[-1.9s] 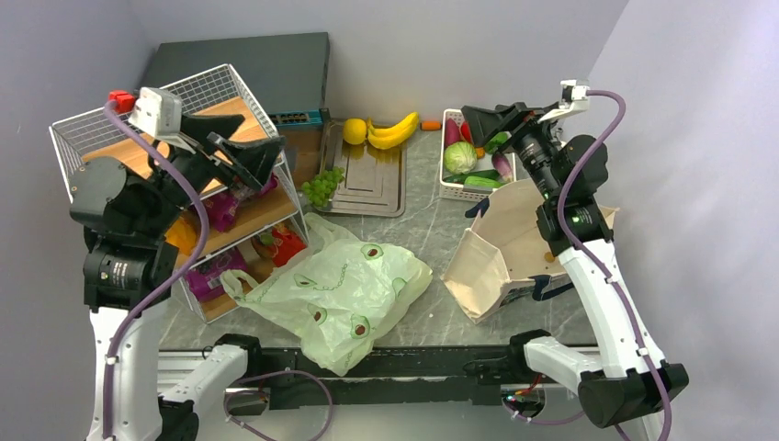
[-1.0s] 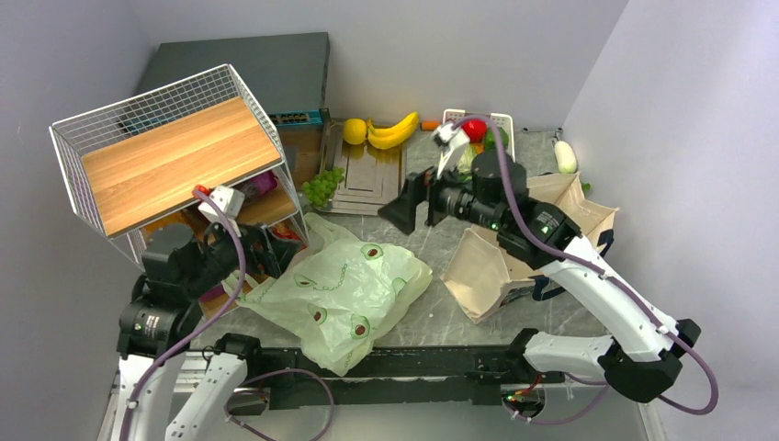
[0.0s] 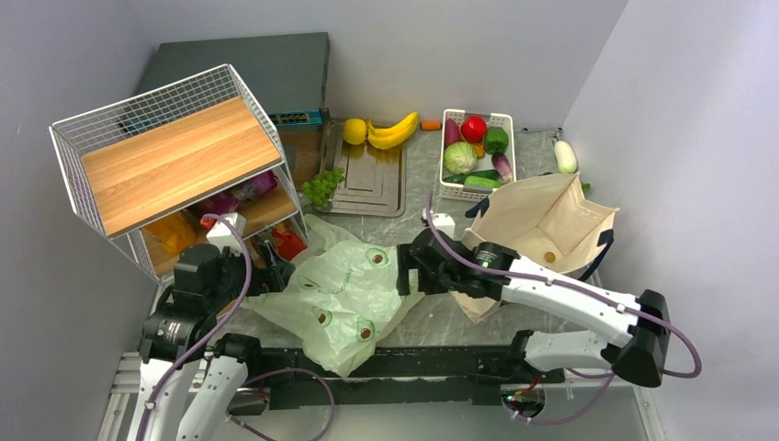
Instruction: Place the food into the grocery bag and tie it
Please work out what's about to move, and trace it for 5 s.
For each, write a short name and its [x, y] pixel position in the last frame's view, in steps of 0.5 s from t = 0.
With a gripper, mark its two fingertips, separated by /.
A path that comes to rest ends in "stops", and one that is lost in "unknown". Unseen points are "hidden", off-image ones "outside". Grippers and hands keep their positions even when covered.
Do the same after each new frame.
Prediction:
light green plastic grocery bag: [340, 295] [342, 294] [342, 294] [342, 294] [362, 286] [383, 278] [396, 272] [394, 271] [394, 271] [402, 274] [423, 273]
beige canvas tote bag: [532, 245] [554, 241] stops
robot's left gripper: [258, 267]/[292, 266] [256, 267]/[290, 264] [254, 265]/[289, 261] [253, 266]/[288, 262] [253, 267]/[288, 262] [253, 267]/[288, 262] [253, 267]/[287, 262] [248, 267]/[283, 261] [225, 272]/[260, 259] [224, 273]/[258, 259] [250, 262]/[281, 258]
robot's right gripper: [400, 282]/[437, 280] [485, 249]/[522, 266] [444, 250]/[482, 258] [392, 283]/[424, 285] [412, 271]/[412, 271] [431, 228]/[469, 225] [362, 210]/[402, 199] [331, 255]/[365, 236] [330, 274]/[360, 256] [372, 278]/[373, 277] [413, 253]/[413, 253]

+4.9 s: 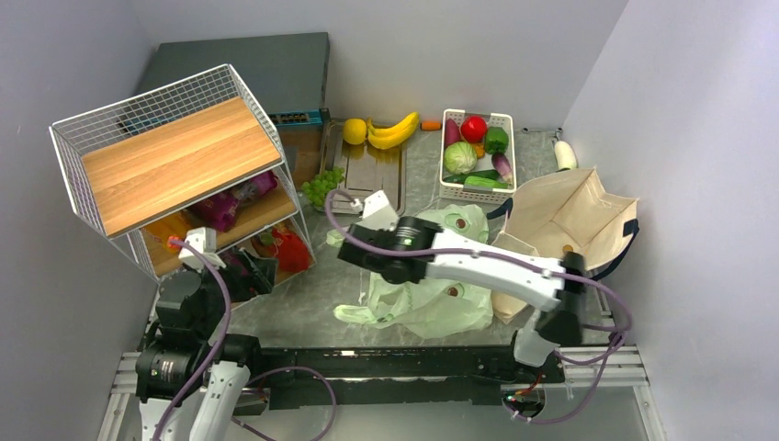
light green plastic grocery bag: [424, 274] [419, 264] [422, 248] [429, 244] stops
robot's left gripper: [243, 265]/[275, 259] [292, 252]/[313, 259] [326, 245]/[345, 257] [339, 215]/[365, 225] [342, 190]/[373, 198] [343, 177]/[373, 188] [329, 170]/[354, 187] [311, 173]/[335, 191] [311, 177]/[334, 196] [315, 181]/[329, 193] [325, 186]/[325, 186]
robot's right gripper: [408, 255]/[408, 255] [432, 237]/[433, 237] [456, 223]/[456, 223] [467, 233]/[467, 233] stops

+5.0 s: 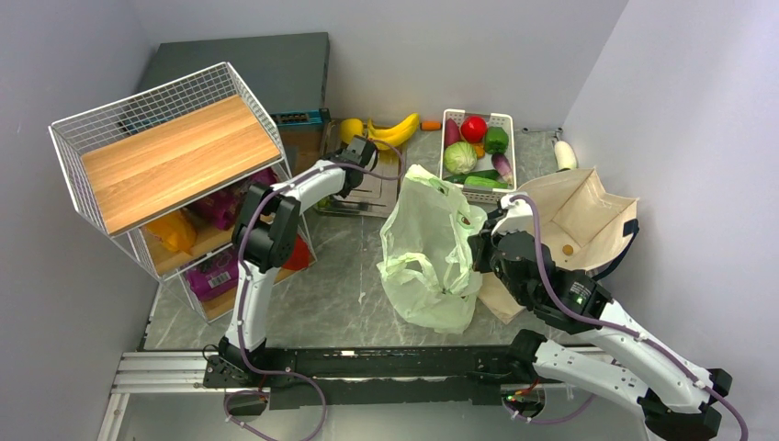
light green plastic grocery bag: [431, 250] [428, 250] [429, 248] [429, 247] [428, 247] [427, 246] [426, 245] [426, 245] [427, 253] [427, 259] [422, 270]
bunch of green grapes: [326, 191] [333, 190] [342, 186] [345, 182] [341, 177] [337, 183] [344, 200] [360, 208] [395, 206] [414, 219] hidden
robot's left gripper: [327, 186]/[327, 186] [341, 179]/[341, 179] [351, 178]/[351, 178] [355, 171]/[355, 171] [345, 163]/[345, 163] [339, 169]/[339, 169] [347, 187]/[347, 187] [360, 197]/[360, 197] [397, 195]/[397, 195] [416, 209]/[416, 209] [415, 196]/[434, 223]
robot's right gripper: [470, 237]/[470, 237] [468, 236]/[468, 236] [469, 230]/[469, 230] [473, 218]/[473, 218] [469, 217]/[470, 217] [466, 217]/[466, 217] [463, 215]/[463, 215] [463, 216]/[463, 216] stops

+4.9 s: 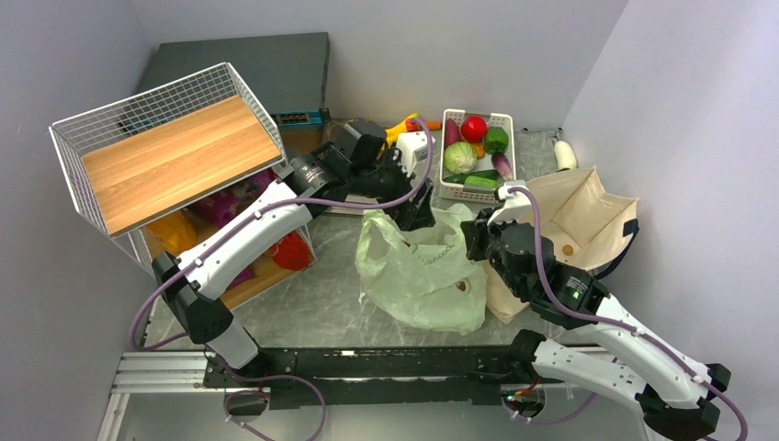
robot's left gripper: [415, 196]/[434, 223] [376, 205]/[401, 231] [351, 240]/[377, 254] [376, 251]/[376, 251] [375, 308]/[377, 311] [389, 345]/[392, 353] [380, 292]/[400, 329] [345, 199]/[380, 228] [384, 136]/[418, 159] [388, 119]/[419, 139] [393, 116]/[418, 137]
robot's right gripper: [464, 221]/[464, 221] [463, 223]/[463, 223] [459, 225]/[460, 225] [457, 226]/[458, 226] [456, 225]/[456, 225] [458, 225]/[458, 225] [461, 230]/[461, 230] [464, 233]/[464, 233] [472, 242]/[472, 242] [463, 261]/[463, 261] [459, 270]/[460, 270]

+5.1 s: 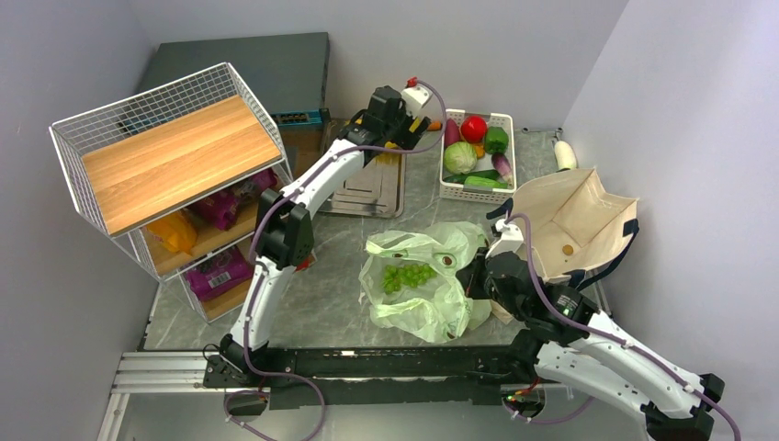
robot's left gripper: [390, 115]/[415, 135] [390, 123]/[412, 144] [386, 125]/[410, 143] [377, 134]/[402, 144] [388, 145]/[410, 151] [388, 146]/[412, 157] [402, 118]/[430, 139] [353, 134]/[390, 157] [308, 208]/[343, 228] [279, 257]/[313, 272] [272, 265]/[307, 278]
robot's right gripper: [458, 272]/[458, 272] [456, 280]/[456, 280] [451, 279]/[451, 279] [445, 280]/[445, 280] [442, 277]/[443, 277] [443, 276]/[443, 276] [427, 257]/[458, 254] [422, 199]/[458, 200] [421, 143]/[458, 154] [410, 131]/[437, 145] [401, 120]/[421, 137]

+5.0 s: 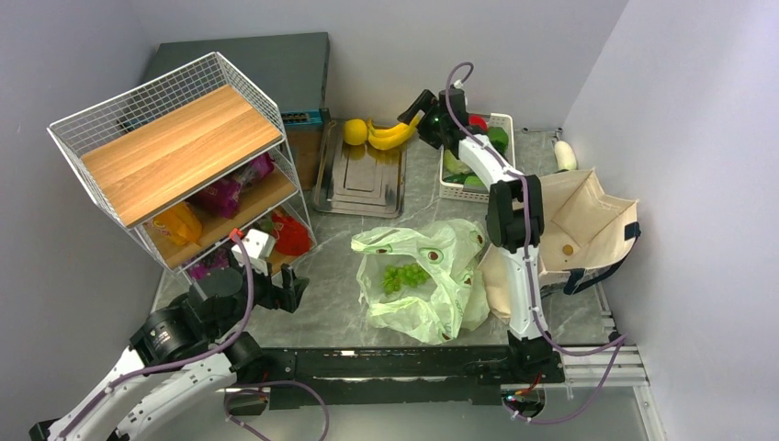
bunch of yellow bananas: [393, 133] [393, 133] [391, 134] [387, 128] [382, 122] [390, 114] [401, 109] [401, 125] [380, 153] [378, 179] [362, 240]
yellow lemon: [355, 132] [355, 132] [353, 132] [348, 145] [342, 159] [339, 177] [338, 182] [339, 174] [339, 176] stops
robot's right gripper: [401, 119]/[420, 136] [400, 121]/[416, 139] [402, 125]/[409, 132] [400, 131]/[404, 135] [400, 113]/[405, 116] [408, 102]/[413, 106] [419, 90]/[426, 93] [431, 92]/[438, 92] [389, 125]/[397, 122] [379, 156]/[386, 151] [354, 224]/[359, 215]

